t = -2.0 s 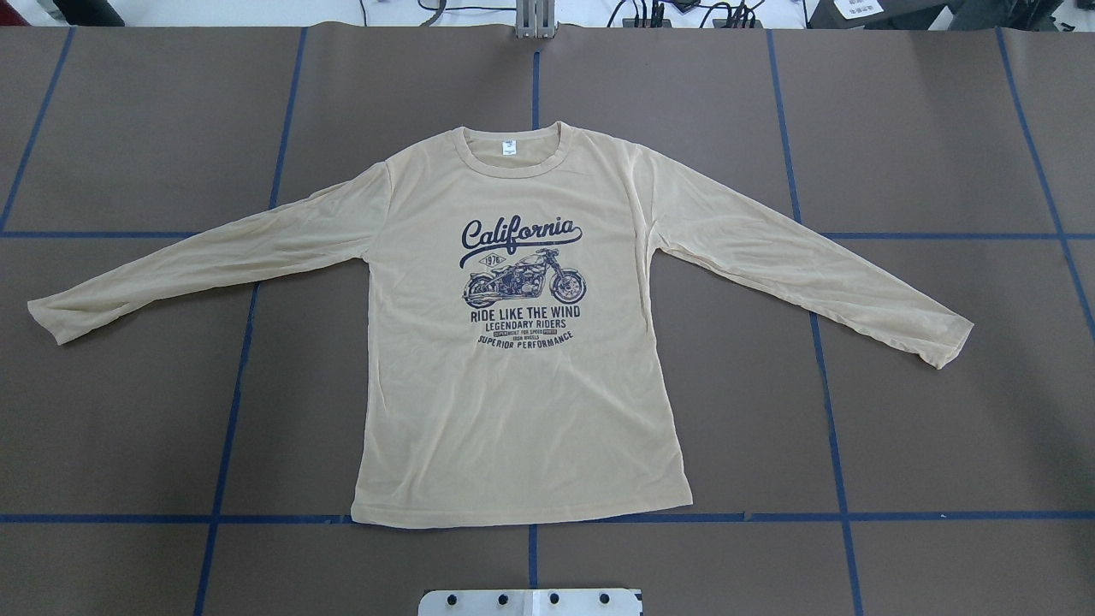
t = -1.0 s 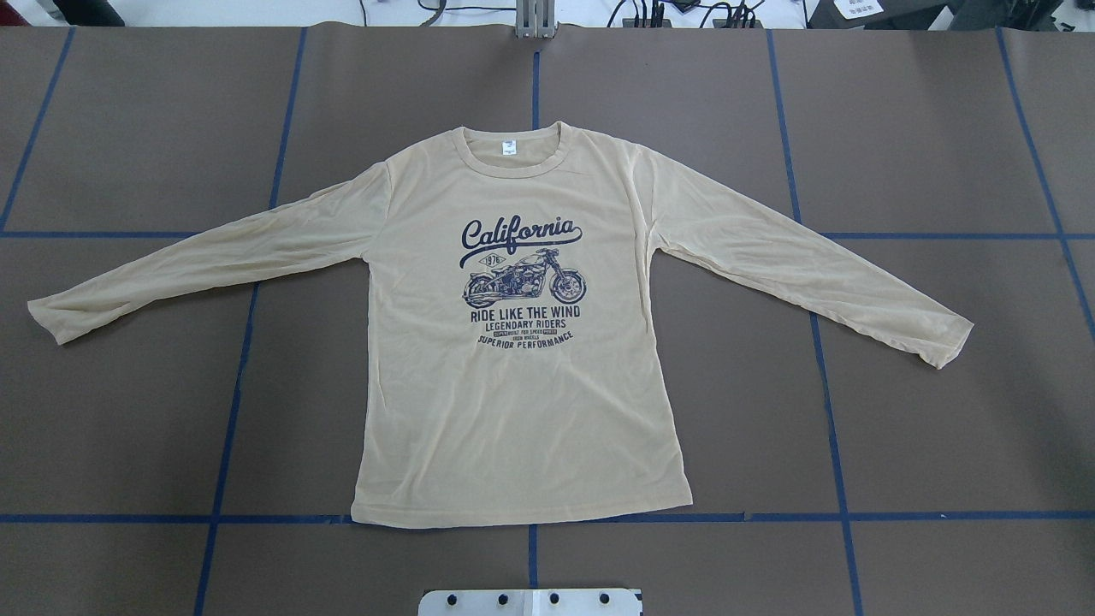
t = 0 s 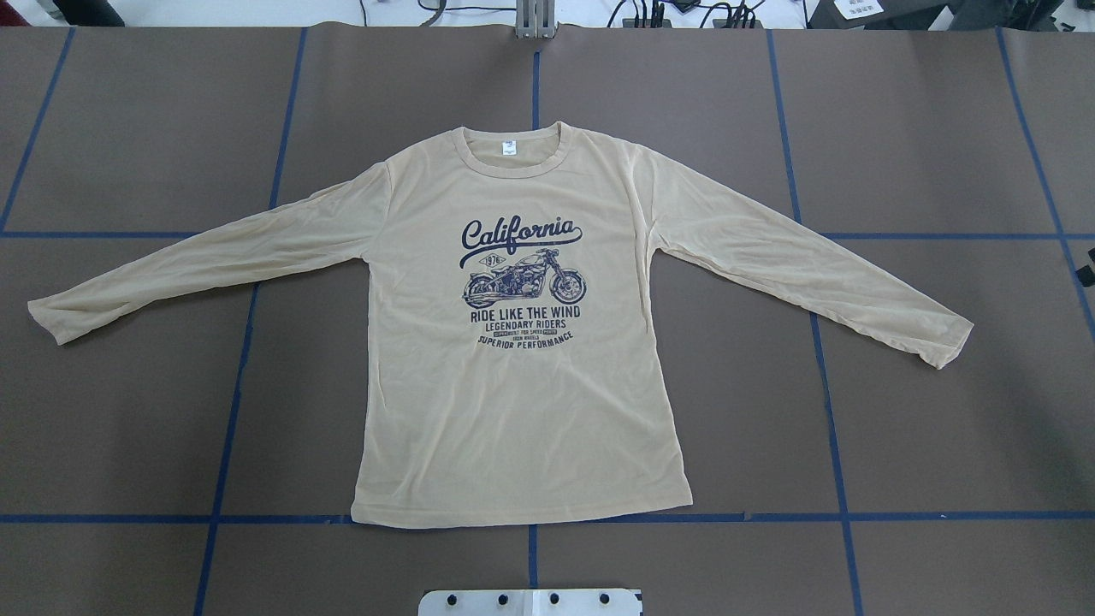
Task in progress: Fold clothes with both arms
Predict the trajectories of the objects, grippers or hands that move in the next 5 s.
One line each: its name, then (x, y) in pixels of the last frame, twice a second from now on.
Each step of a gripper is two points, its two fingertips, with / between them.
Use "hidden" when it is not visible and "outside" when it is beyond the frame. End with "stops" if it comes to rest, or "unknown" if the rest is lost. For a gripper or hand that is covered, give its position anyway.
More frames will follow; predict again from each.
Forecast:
cream long-sleeve shirt: (512, 317) (512, 317) (512, 317) (512, 317) (512, 317) (512, 317) (512, 317) (512, 317) (510, 317) (498, 315) (488, 315)
robot's right gripper: (1088, 280)/outside (983, 278)/(1043, 284) (952, 292)/(1009, 302) (944, 309)/(998, 316) (946, 317)/(994, 323) (948, 322)/(990, 327) (961, 327)/(969, 328) (960, 327)/(961, 327) (895, 274)/(895, 274) (753, 210)/(753, 210) (649, 194)/(649, 194)

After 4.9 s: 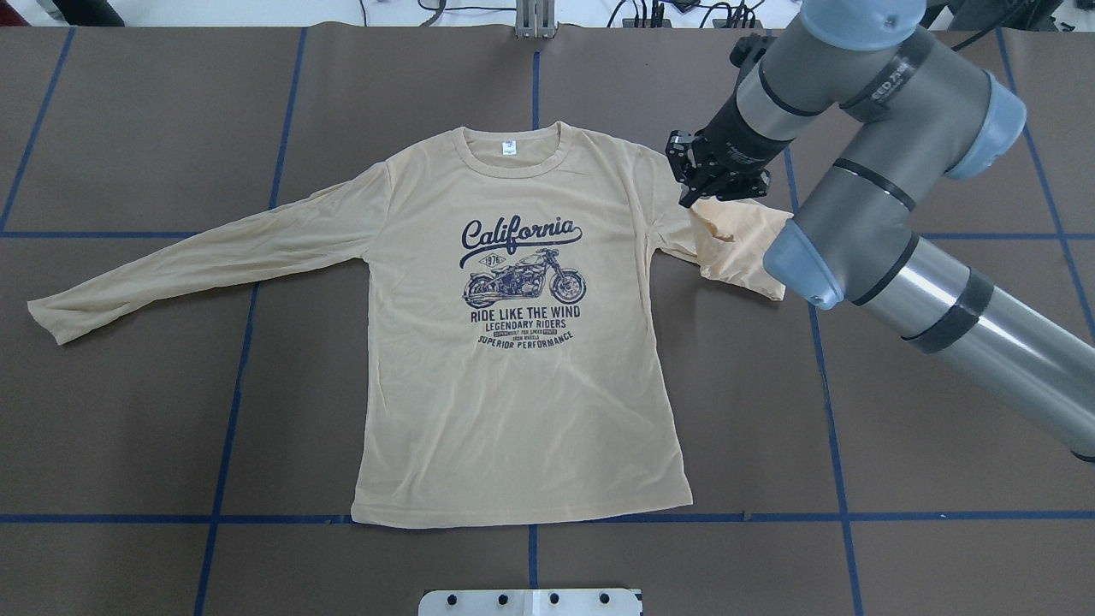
cream long-sleeve shirt: (491, 315) (480, 317) (475, 318) stops
robot's left gripper: outside outside outside outside outside outside outside outside outside outside/(10, 270) (8, 270)/(50, 282)
robot's right gripper: (670, 199)/(670, 199) (576, 162)/(576, 162) (476, 177)/(476, 177) (399, 233)/(400, 233) (376, 273)/(376, 273) (366, 295)/(368, 295) (323, 289)/(384, 296) (383, 275)/(461, 288) (561, 246)/(629, 264) (680, 227)/(745, 245) (700, 232)/(765, 250)

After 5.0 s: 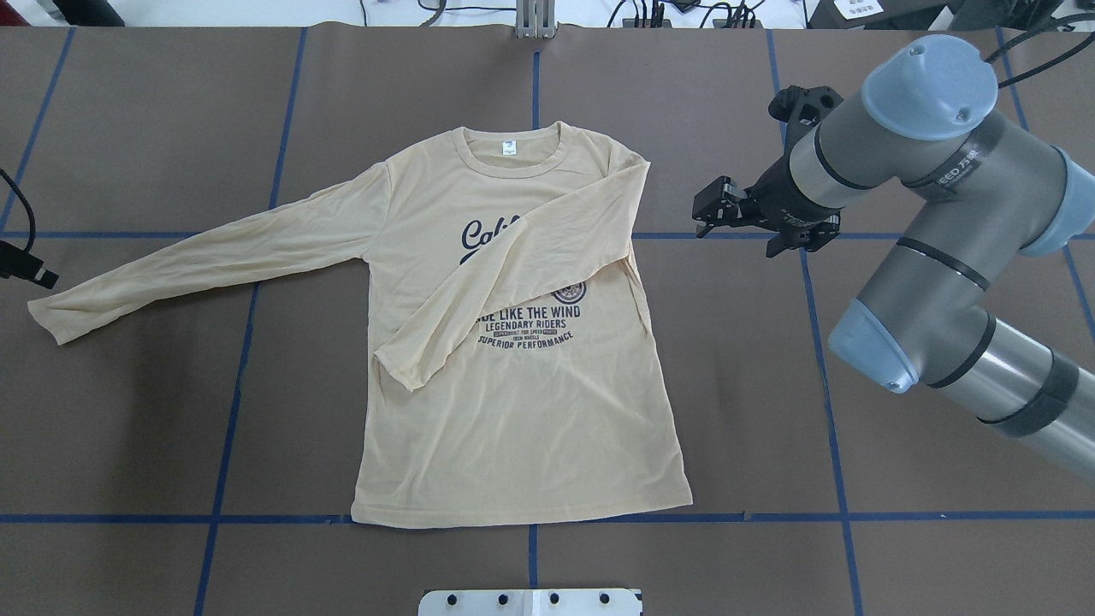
robot's left gripper: (9, 272)/(51, 283) (20, 292)/(52, 300) (18, 300)/(46, 306) (30, 304)/(36, 305) (34, 304)/(36, 305) (29, 306)/(42, 308) stops

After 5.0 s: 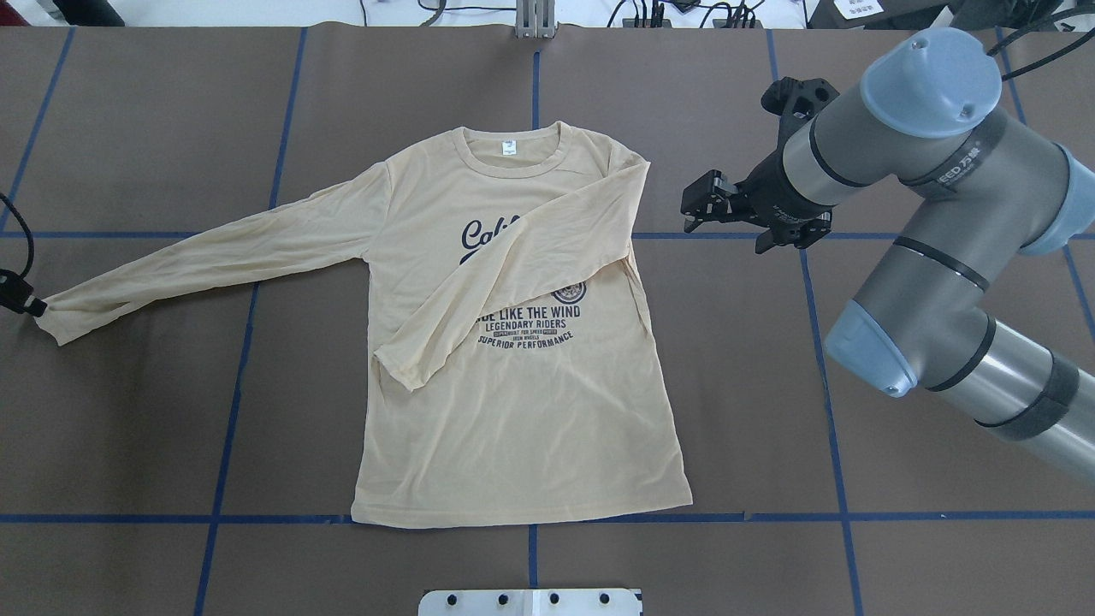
cream long-sleeve shirt: (469, 320) (469, 320) (470, 320) (475, 319) (487, 320) (501, 323) (509, 326) stops
robot's left gripper: (25, 309)/(43, 312) (35, 311)/(36, 311) (54, 295)/(54, 295) (110, 226)/(111, 226) (282, 206)/(282, 206) (430, 243)/(430, 243) (529, 244)/(529, 244) (556, 269)/(556, 269) (600, 301)/(600, 301) (607, 300)/(634, 298) (532, 289)/(601, 283)
robot's right gripper: (689, 227)/(754, 246) (689, 227)/(754, 246) (691, 226)/(756, 245) (715, 206)/(779, 226) (780, 186)/(844, 204) (833, 169)/(897, 185) (840, 167)/(904, 183) (839, 166)/(903, 182) (838, 166)/(902, 183) (831, 168)/(896, 186) (767, 213)/(829, 238)

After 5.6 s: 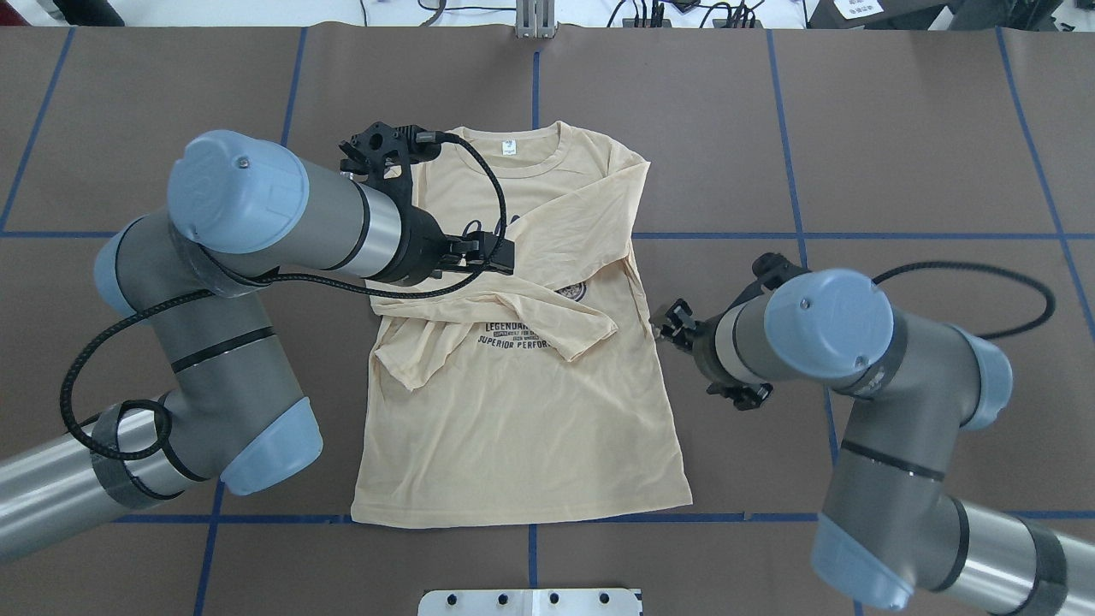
cream long-sleeve shirt: (513, 329) (513, 329) (513, 329) (513, 329) (513, 329) (513, 329) (513, 329) (517, 338) (521, 348) stops
robot's left gripper: (443, 269)/(509, 266) (433, 272)/(498, 269) (433, 273)/(498, 270) (433, 274)/(498, 270) (433, 273)/(498, 269) (432, 273)/(497, 269) (429, 274)/(494, 270) (388, 312)/(452, 298) (387, 432)/(448, 398) (375, 488)/(439, 461) (345, 504)/(406, 477)
robot's right gripper: (663, 340)/(711, 386) (655, 442)/(686, 485) (668, 459)/(695, 499) (674, 466)/(702, 506) (673, 475)/(701, 513) (676, 482)/(699, 514) (687, 497)/(687, 497) (702, 512)/(702, 512) (707, 540)/(707, 540) stops

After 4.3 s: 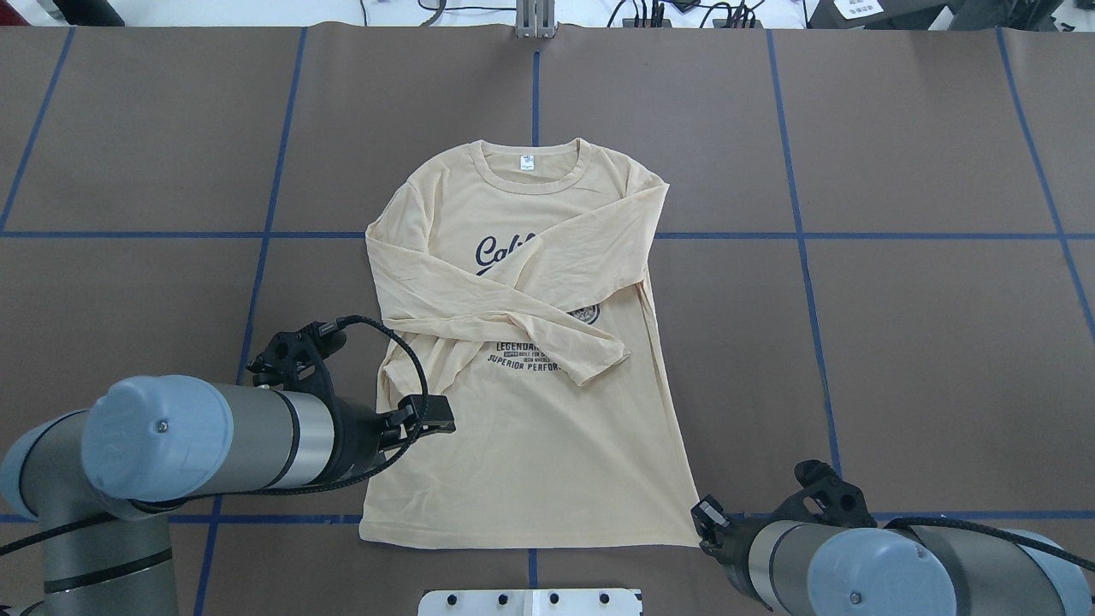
cream long-sleeve shirt: (522, 351) (522, 351) (522, 351) (522, 351) (522, 351) (522, 351) (522, 351) (525, 373) (525, 334) (524, 300) (523, 274)
robot's left gripper: (384, 471)/(448, 443) (353, 498)/(415, 472) (344, 520)/(402, 491) (349, 532)/(399, 507) (361, 535)/(393, 519) (362, 536)/(389, 523) (374, 532)/(375, 531) (356, 547)/(357, 546) (369, 421)/(370, 420) (376, 258)/(377, 257) (359, 214)/(360, 213)
robot's right gripper: (708, 542)/(708, 542) (710, 541)/(710, 541) (711, 540)/(711, 540) (713, 539)/(713, 539) (713, 538)/(713, 538) (713, 538)/(713, 538) (713, 538)/(713, 538) (722, 546)/(722, 546) (719, 452)/(719, 452) (698, 290)/(698, 290) (690, 192)/(690, 192)

